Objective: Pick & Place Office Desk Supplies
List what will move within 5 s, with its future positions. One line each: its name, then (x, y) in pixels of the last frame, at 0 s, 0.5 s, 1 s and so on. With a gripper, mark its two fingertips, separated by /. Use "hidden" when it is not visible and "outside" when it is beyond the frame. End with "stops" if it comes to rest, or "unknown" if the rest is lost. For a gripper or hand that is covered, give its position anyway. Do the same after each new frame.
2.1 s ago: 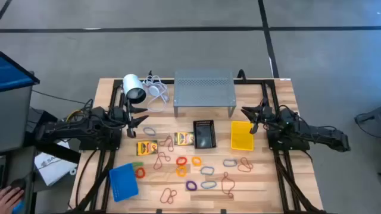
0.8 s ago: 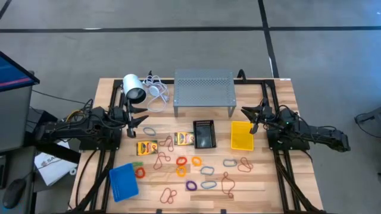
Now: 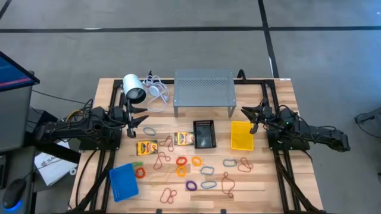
robot's left gripper: (148, 110)/(149, 116) (148, 110)/(149, 116) (147, 108)/(147, 114) (152, 111)/(153, 116) (157, 111)/(157, 116) stops
robot's right gripper: (241, 109)/(242, 107) (241, 109)/(242, 107) (241, 109)/(242, 107) (241, 109)/(242, 107) (241, 109)/(242, 107) (243, 113)/(243, 111) (242, 119)/(241, 117) (236, 135)/(236, 134) (232, 135)/(232, 133) (235, 150)/(234, 148) (238, 166)/(238, 164)

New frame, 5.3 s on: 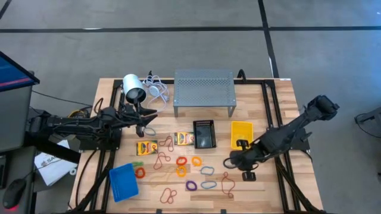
blue-gray rubber band: (230, 163) hidden hidden hidden hidden hidden hidden (225, 157) (229, 151) (234, 144) (239, 137)
robot's right gripper: (237, 167)/(237, 165) (236, 166)/(236, 163) (234, 171)/(235, 164) (233, 170)/(234, 164) (230, 169)/(230, 166) (230, 167)/(230, 165) (231, 166)/(231, 166) (226, 163)/(226, 163) (235, 138)/(235, 138) (241, 136)/(241, 136) (241, 138)/(242, 136)

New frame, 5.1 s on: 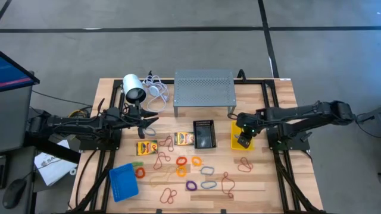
robot's right gripper: (240, 139)/(242, 135) (239, 137)/(242, 132) (241, 136)/(242, 133) (244, 147)/(244, 145) (249, 155)/(249, 153) (250, 167)/(250, 167) (249, 173)/(251, 168) (247, 170)/(249, 164) (247, 169)/(248, 167) (249, 169)/(249, 169) (245, 163)/(245, 163)

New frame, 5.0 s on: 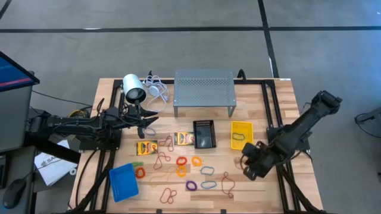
thin red rubber band: (242, 163) hidden (245, 131) (242, 134) (241, 136) (241, 139) stops
robot's left gripper: (158, 113)/(159, 117) (158, 113)/(159, 117) (158, 113)/(158, 117) (158, 112)/(159, 116) (167, 117)/(167, 121) (168, 119)/(168, 123) (166, 136)/(164, 140) (175, 146)/(174, 150) (174, 151)/(174, 155) (176, 157)/(176, 160) (180, 158)/(180, 162)
robot's right gripper: (245, 163)/(245, 163) (249, 141)/(249, 141) (250, 132)/(250, 132) (247, 135)/(247, 135) (246, 137)/(246, 137) (243, 139)/(246, 134) (237, 138)/(239, 133) (234, 135)/(235, 131) stops

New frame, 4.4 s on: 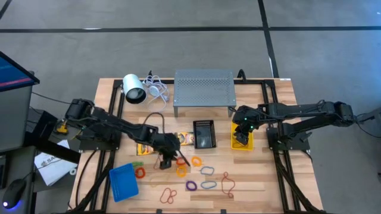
red hair tie: (182, 160) (182, 160) (182, 160) (182, 160) (182, 157) (186, 143) (193, 135) (196, 135) (197, 136) (201, 139) (202, 139)
robot's left gripper: (177, 157)/(176, 161) (180, 157)/(180, 161) (180, 157)/(181, 161) (181, 156)/(182, 159) (180, 158)/(180, 158) (188, 141)/(188, 141) (195, 129)/(195, 129) (199, 132)/(199, 132) (199, 133)/(199, 133) (203, 135)/(203, 136) (203, 135)/(203, 136)

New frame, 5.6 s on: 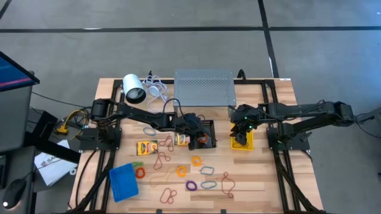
black plastic basket: (204, 134) (204, 134) (204, 134) (204, 134) (204, 134) (204, 134) (205, 134) (206, 134) (209, 135) (211, 135) (213, 136)
robot's left gripper: (204, 134)/(204, 136) (204, 131)/(204, 138) (192, 125)/(193, 131) (179, 132)/(180, 139) (181, 132)/(181, 141) (192, 132)/(192, 140) (193, 132)/(193, 139) (192, 131)/(193, 139) (195, 134)/(195, 141) (191, 126)/(192, 134) (183, 136)/(182, 144)
robot's right gripper: (230, 136)/(231, 132) (230, 136)/(231, 131) (229, 135)/(230, 131) (229, 137)/(230, 133) (229, 140)/(230, 136) (229, 140)/(230, 136) (228, 140)/(229, 136) (228, 140)/(229, 136) (227, 140)/(228, 136) (228, 143)/(229, 139) (228, 143)/(229, 139)

